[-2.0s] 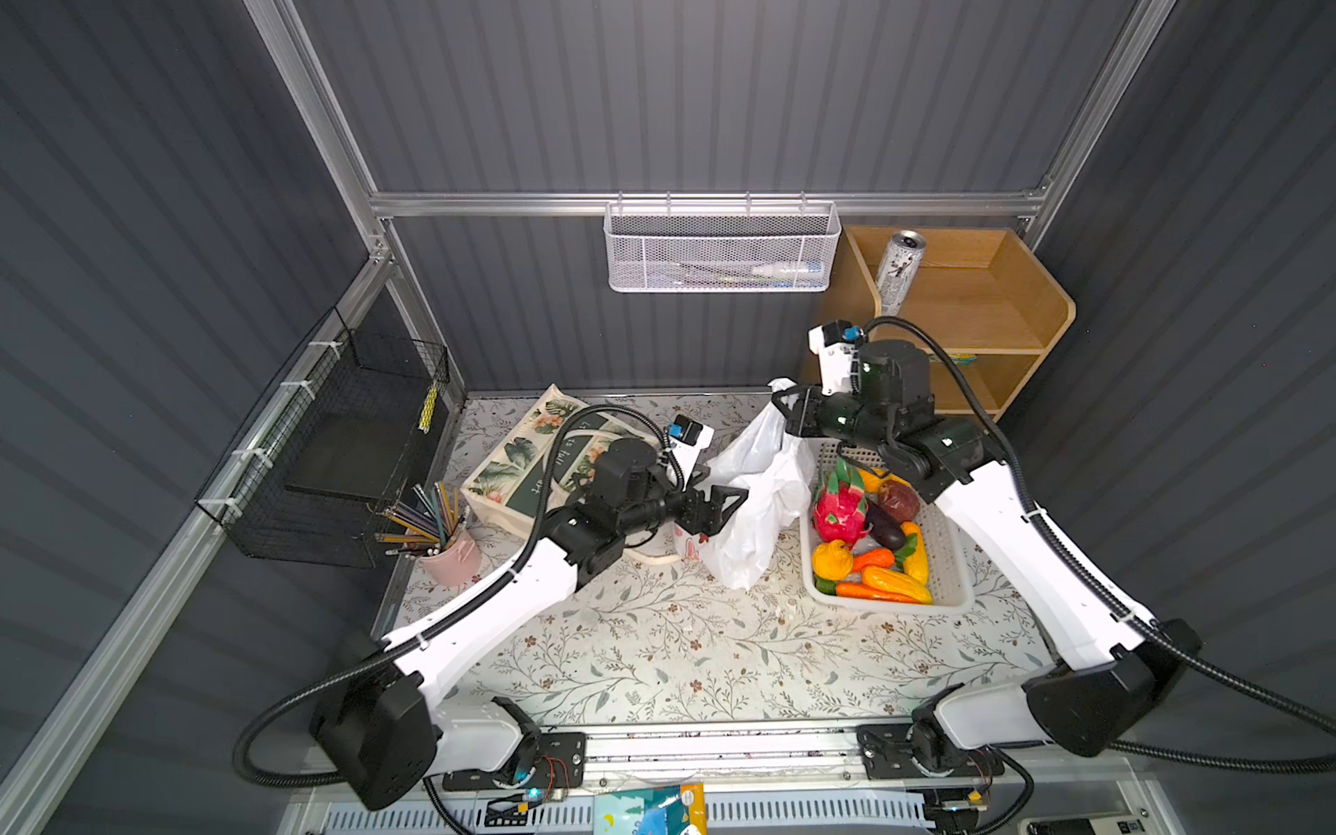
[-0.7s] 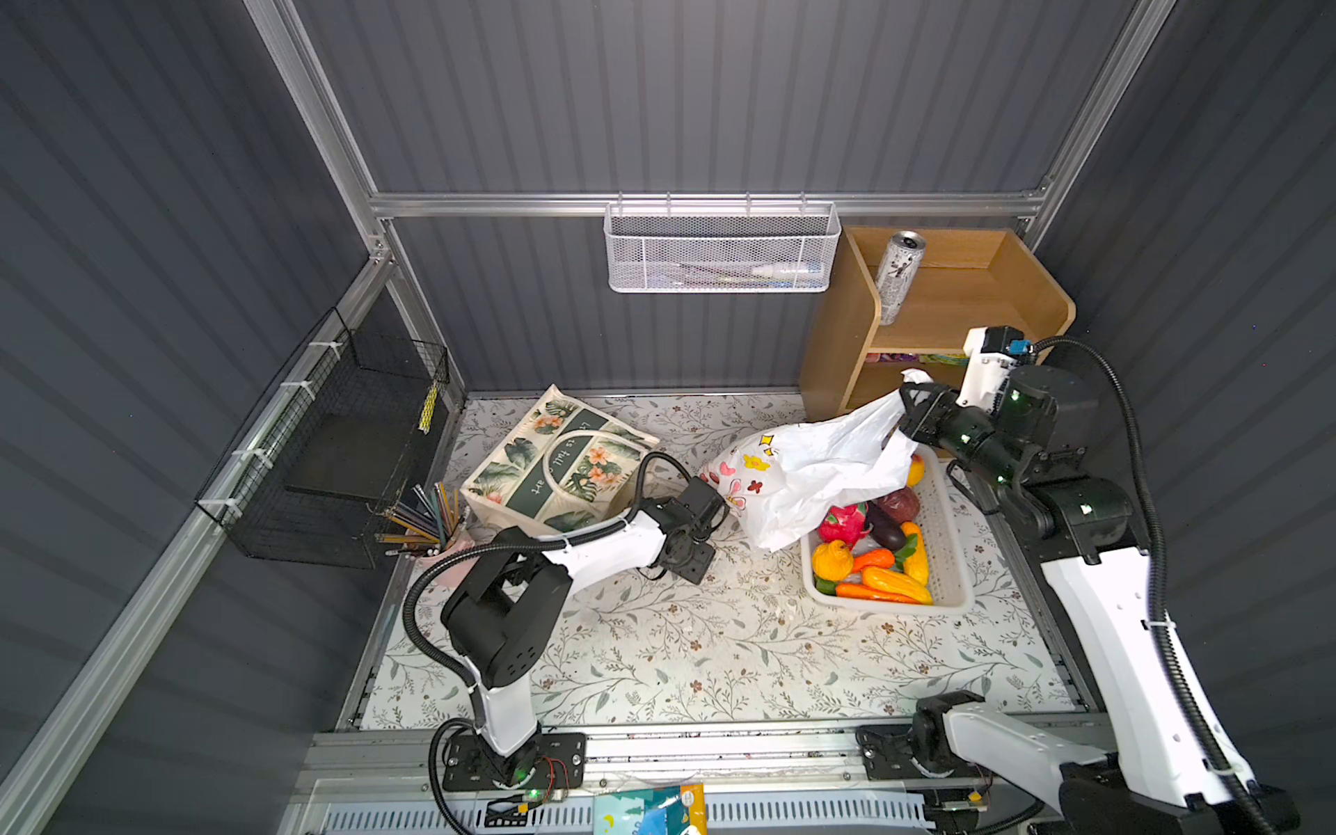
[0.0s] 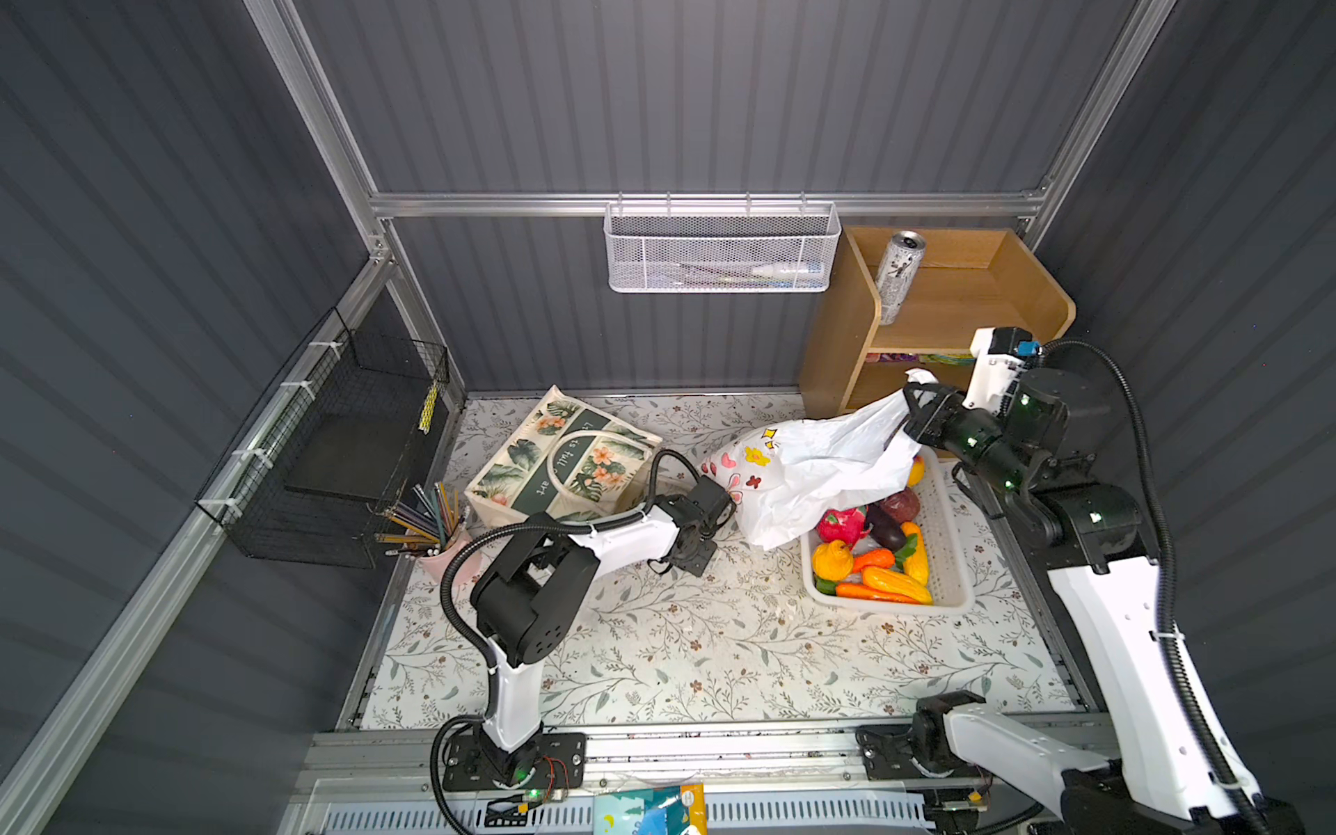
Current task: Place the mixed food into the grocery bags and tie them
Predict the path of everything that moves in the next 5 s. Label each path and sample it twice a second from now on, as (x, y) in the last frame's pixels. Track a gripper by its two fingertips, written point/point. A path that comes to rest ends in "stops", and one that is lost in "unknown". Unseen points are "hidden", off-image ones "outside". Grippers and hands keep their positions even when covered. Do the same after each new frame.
white plastic grocery bag: (804, 470) (777, 438) (751, 417) (806, 476) (789, 480) (764, 486) (751, 489) (748, 487) (753, 480) (750, 477) (749, 498)
robot's left gripper: (687, 555)/(688, 556) (676, 435)/(678, 436) (620, 354)/(622, 355) (588, 350)/(591, 350) (571, 351)/(627, 366) (605, 355)/(664, 374) (684, 424)/(729, 450) (721, 420)/(760, 454) (732, 423)/(756, 436) (750, 440)/(751, 441) (740, 447)/(740, 448)
robot's right gripper: (907, 386)/(907, 386) (894, 395)/(894, 395) (889, 398)/(889, 398) (894, 385)/(894, 385) (833, 376)/(833, 376) (774, 380)/(775, 380) (738, 387)/(738, 387) (719, 389)/(720, 389) (716, 385)/(716, 385) (750, 361)/(780, 359) (755, 380)/(763, 367)

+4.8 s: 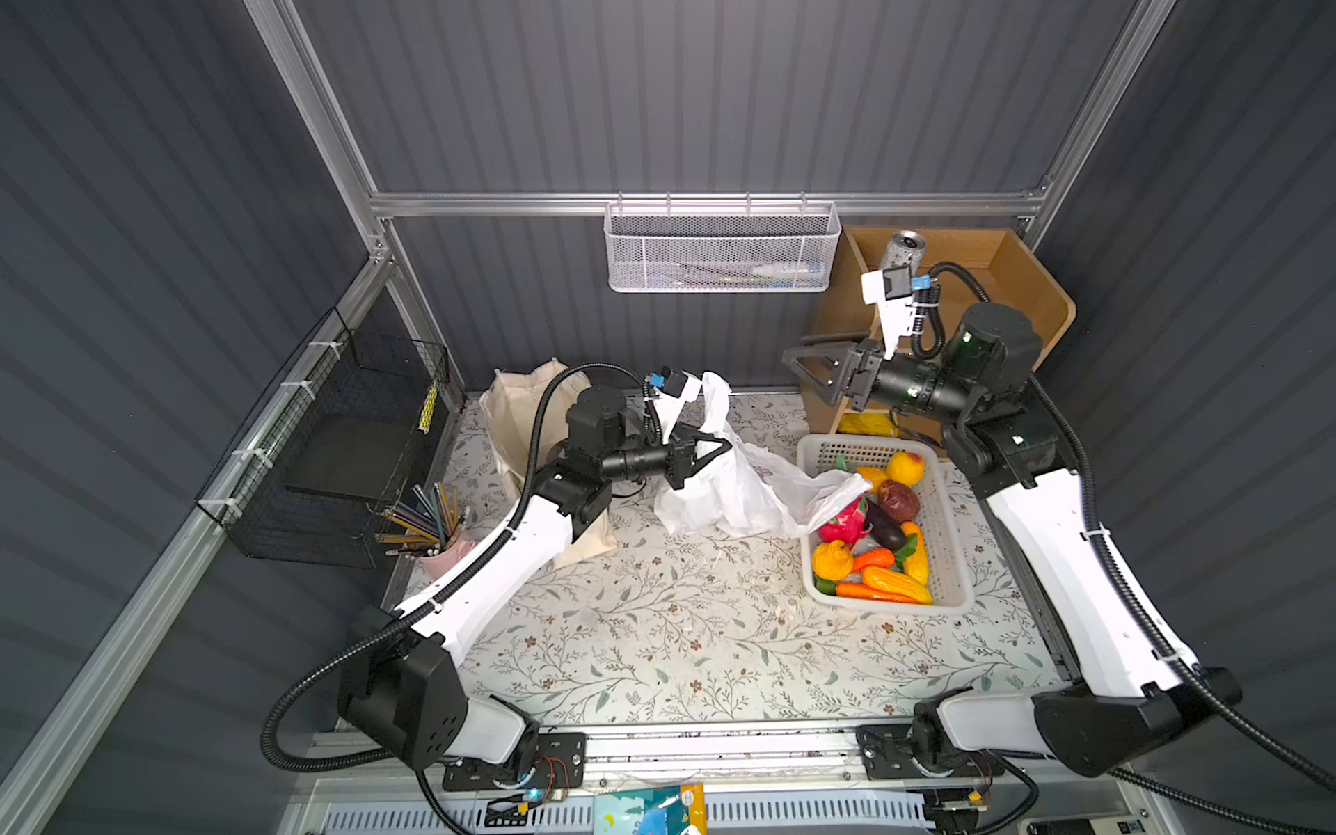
white plastic grocery bag: (745, 484) (756, 518) (756, 518) (755, 519) (754, 520) (743, 517) (732, 513) (734, 504) stops
robot's left gripper: (732, 444)/(733, 444) (742, 456)/(742, 456) (743, 457)/(744, 458) (731, 468)/(733, 470) (693, 455)/(725, 483) (701, 417)/(733, 459) (724, 445)/(738, 465) (720, 439)/(743, 463) (728, 447)/(730, 448) (719, 466)/(720, 466) (721, 485)/(721, 486)
robot's right gripper: (781, 361)/(799, 346) (729, 397)/(730, 388) (719, 400)/(718, 399) (742, 384)/(742, 384) (727, 395)/(727, 395) (708, 406)/(708, 406) (701, 414)/(701, 414) (701, 417)/(701, 417) (704, 420)/(712, 408) (834, 439)/(866, 445) (819, 531)/(859, 541)

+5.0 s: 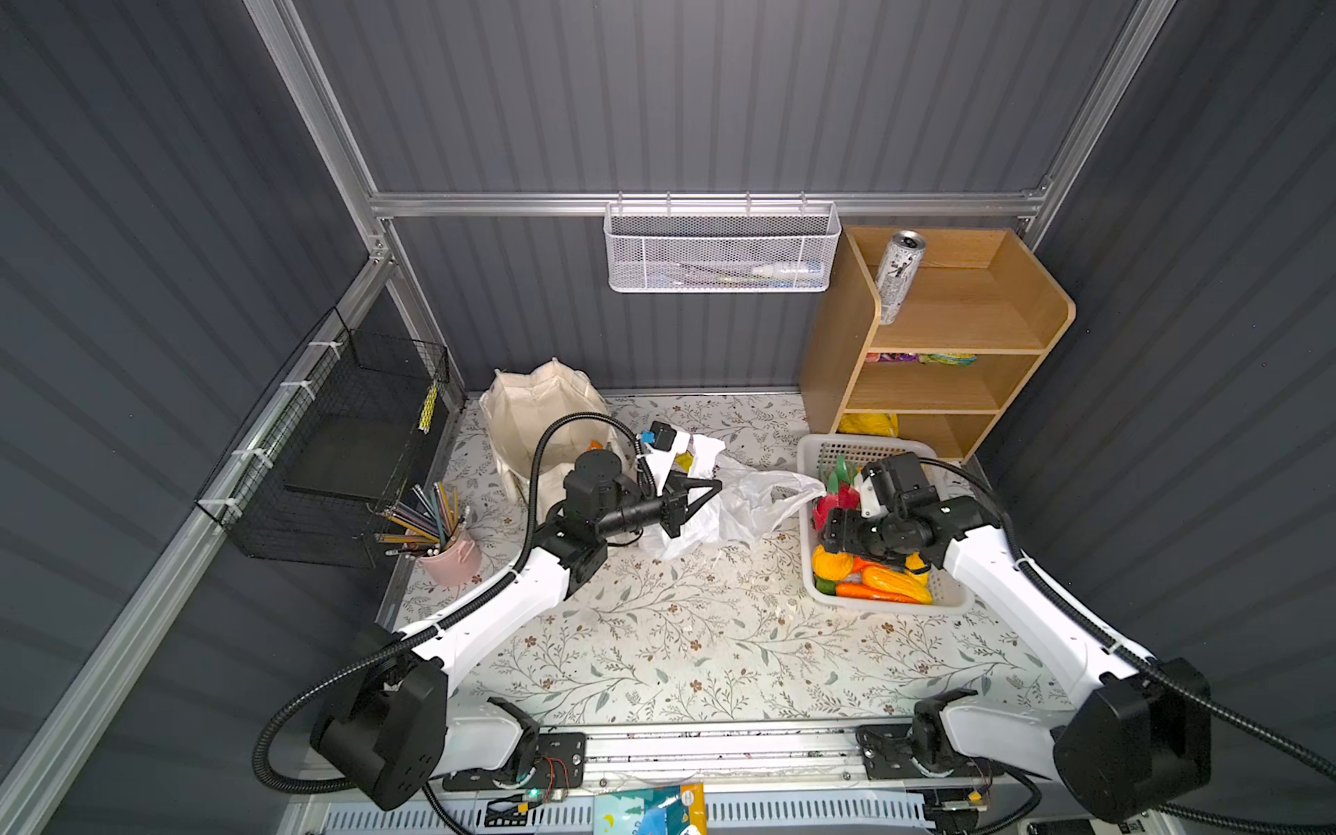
orange carrot: (864, 593) (864, 593) (864, 593) (864, 593) (864, 593) (849, 594) (838, 594) stops
robot's right gripper: (819, 531)/(859, 541) (815, 546)/(853, 553) (872, 496)/(911, 514) (891, 500)/(918, 515) (879, 514)/(910, 530) (854, 528)/(879, 538) (851, 529)/(874, 536) (867, 513)/(886, 520) (874, 516)/(906, 528) (858, 519)/(889, 531) (868, 511)/(885, 519)

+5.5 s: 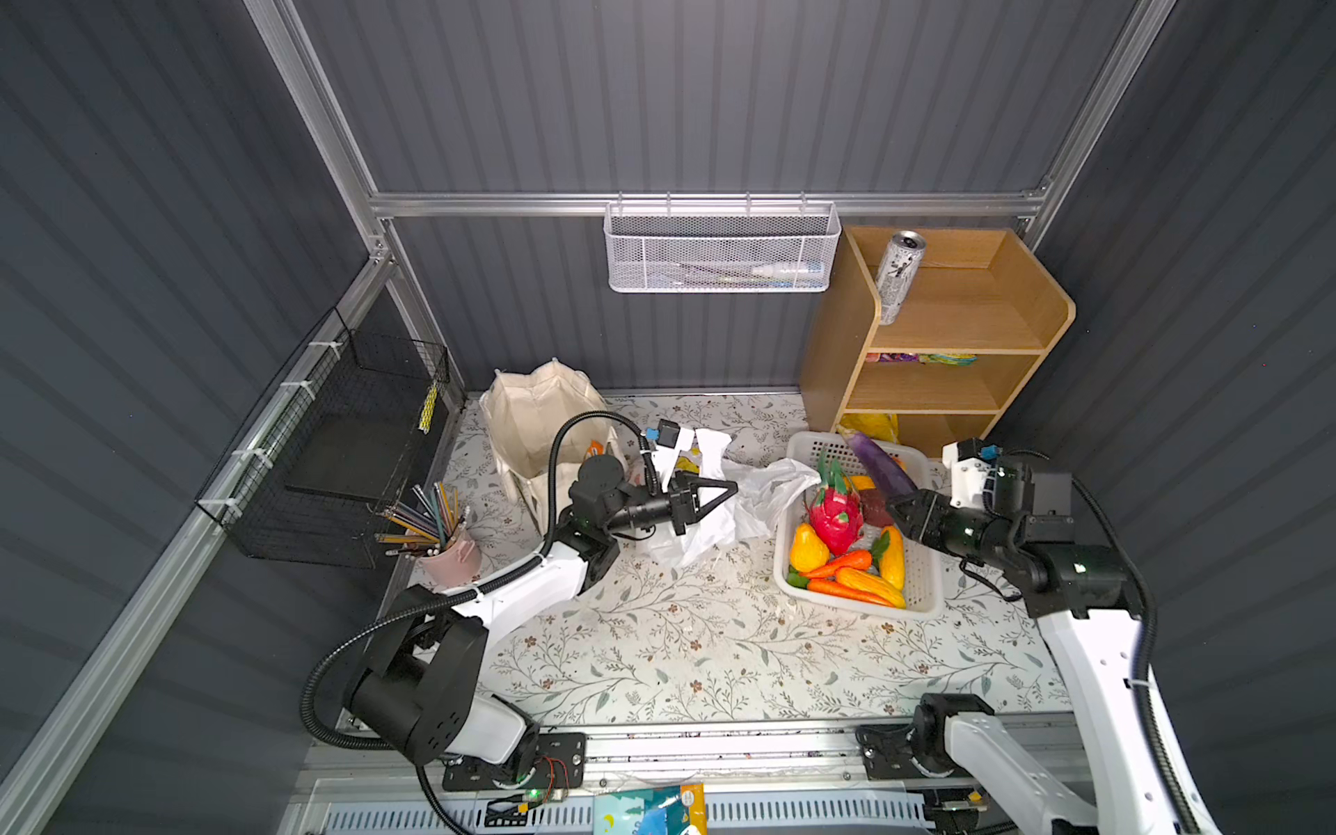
purple eggplant: (887, 474) (841, 485) (795, 496) hidden hidden hidden hidden hidden hidden hidden hidden
orange carrot: (852, 559) (852, 559) (852, 559) (852, 559) (852, 559) (851, 559) (850, 559) (848, 559) (849, 558) (851, 556) (847, 522)
robot's right gripper: (887, 502)/(905, 509) (826, 557)/(840, 560) (799, 532)/(812, 536) (730, 490)/(751, 491) (749, 486)/(779, 484) (843, 548)/(877, 561) (834, 555)/(871, 576) (836, 541)/(870, 561) (833, 552)/(856, 567) (860, 533)/(875, 543) (885, 493)/(900, 502)

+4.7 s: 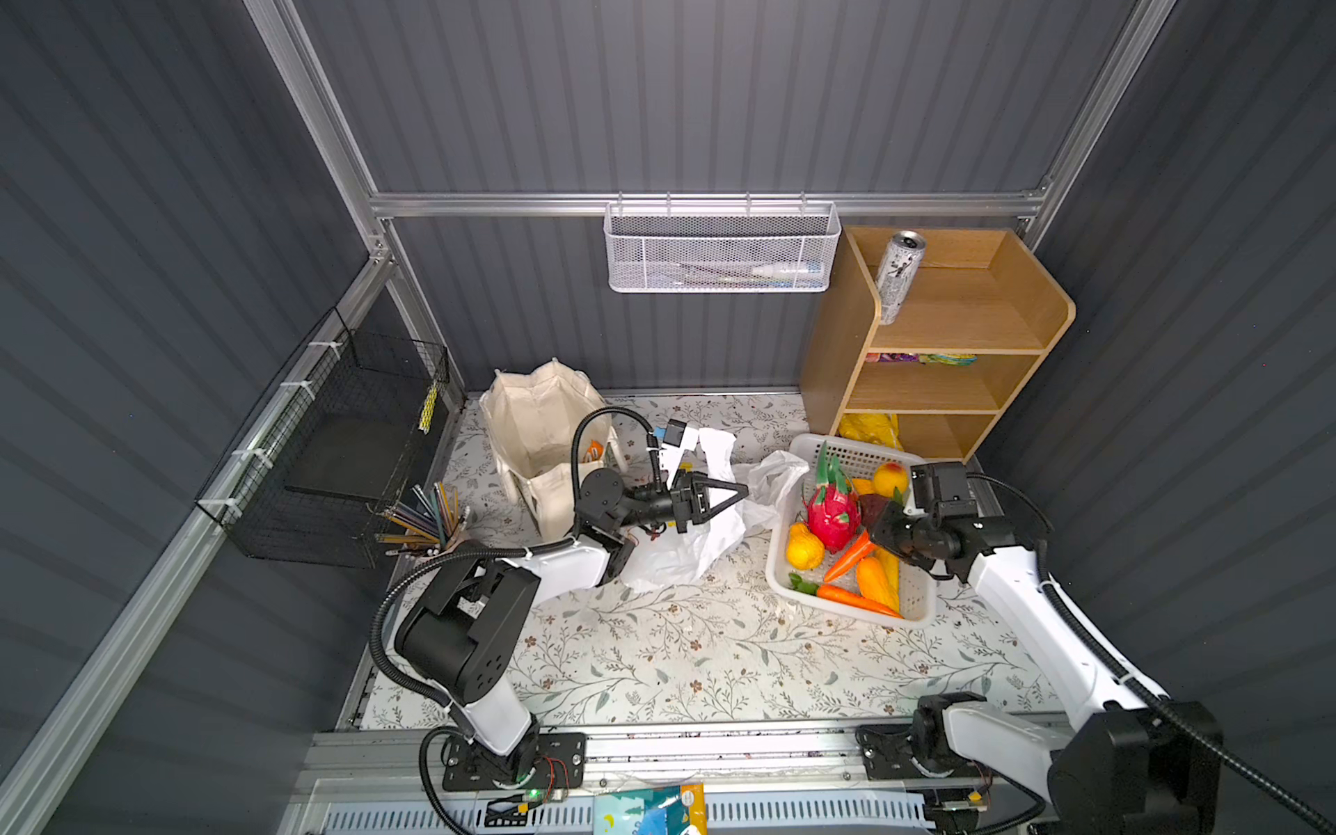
white plastic grocery bag: (704, 520) (704, 520) (704, 520) (704, 520) (704, 520) (711, 512) (748, 475) (739, 475) (718, 485) (714, 493) (738, 487)
white plastic basket: (854, 532) (854, 532) (854, 532) (854, 532) (854, 532) (854, 532) (854, 532) (857, 532) (862, 532) (906, 528) (929, 528)
orange carrot: (852, 555) (844, 500) (804, 472) (743, 484) (743, 484) (748, 485) (770, 488) hidden hidden hidden (756, 507)
orange carrot: (843, 597) (836, 594) (831, 593) (831, 593) (831, 593) (831, 593) (831, 593) (834, 593) (837, 593) (893, 597) (925, 597)
pink dragon fruit: (833, 514) (833, 514) (833, 514) (833, 514) (833, 514) (833, 514) (833, 514) (835, 515) (838, 517) (871, 520) (895, 517)
yellow pear: (804, 547) (804, 547) (804, 547) (804, 547) (804, 547) (804, 547) (804, 547) (807, 548) (810, 550) (854, 557) (879, 557)
long yellow vegetable: (873, 582) (862, 584) (856, 584) (856, 584) (856, 584) (856, 584) (856, 584) (858, 584) (861, 584) (910, 582) (935, 578)
long yellow vegetable: (887, 564) (887, 564) (887, 564) (887, 564) (887, 564) (887, 564) (887, 564) (889, 563) (892, 562) (933, 555) (952, 548)
round orange fruit: (889, 482) (889, 482) hidden hidden hidden hidden (889, 482) hidden hidden (914, 472) hidden
robot's left gripper: (748, 491)/(748, 491) (749, 494)/(749, 494) (750, 498)/(750, 499) (750, 500)/(750, 500) (749, 500)/(749, 500) (749, 500)/(749, 500) (743, 488)/(743, 488) (705, 453)/(706, 453) (679, 463)/(680, 463) (691, 469)/(692, 469) (722, 470)/(723, 471)
robot's right gripper: (871, 522)/(887, 532) (891, 465)/(906, 474) (816, 445)/(831, 453) (715, 463)/(750, 475) (764, 449)/(803, 461) (768, 486)/(781, 488) (872, 414)/(872, 414) (841, 411)/(841, 411) (753, 504)/(753, 504) (807, 516)/(808, 516) (833, 452)/(833, 453)

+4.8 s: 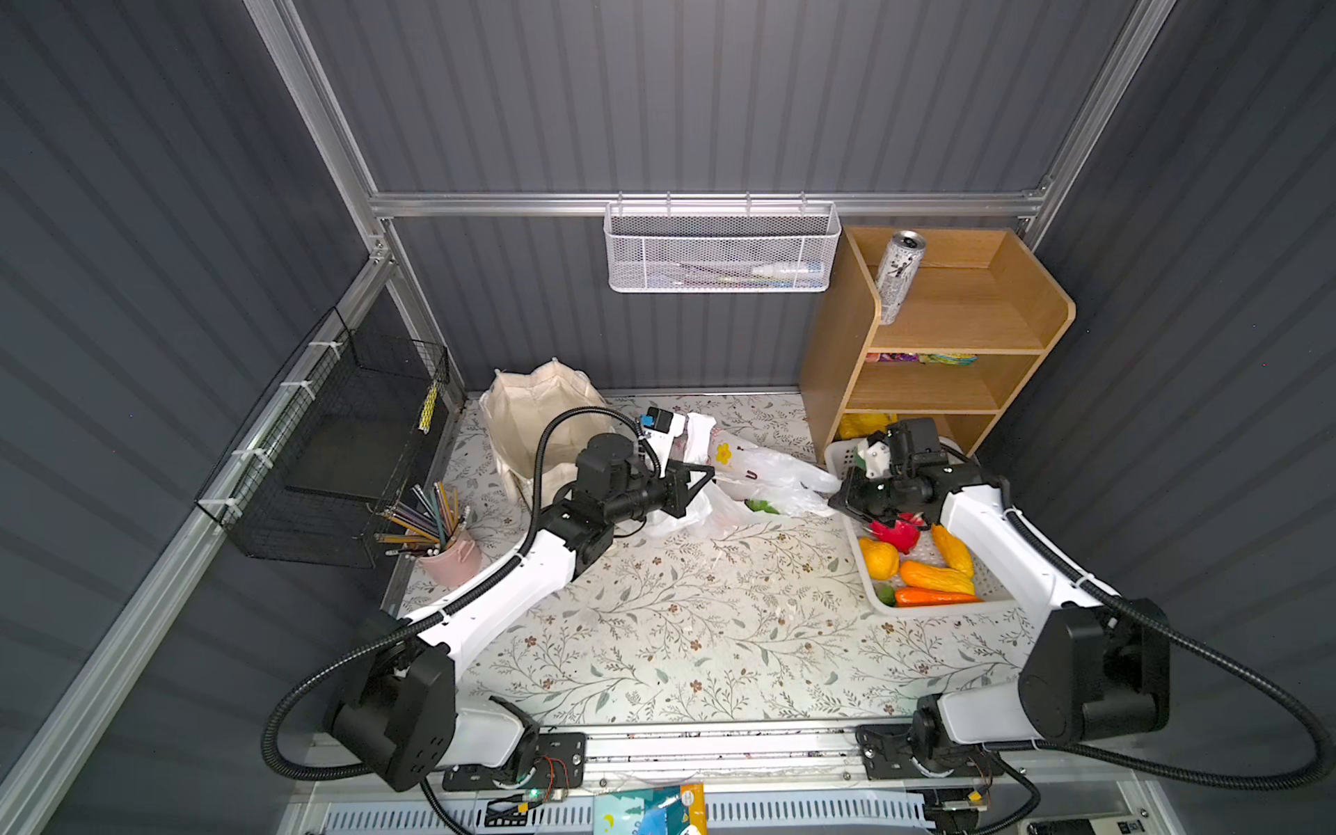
robot's left gripper: (714, 472)/(714, 472) (713, 461)/(714, 461) (721, 461)/(722, 462) (720, 469)/(721, 470) (704, 449)/(704, 449) (708, 442)/(708, 443) (701, 432)/(702, 432) stops
robot's right gripper: (830, 498)/(830, 498) (839, 423)/(840, 423) (836, 436)/(837, 436) (837, 432)/(842, 431) (817, 402)/(843, 403) (858, 435)/(901, 435) (839, 460)/(874, 453) (799, 480)/(834, 458) (799, 476)/(840, 461) (790, 464)/(828, 444) (785, 450)/(817, 434)

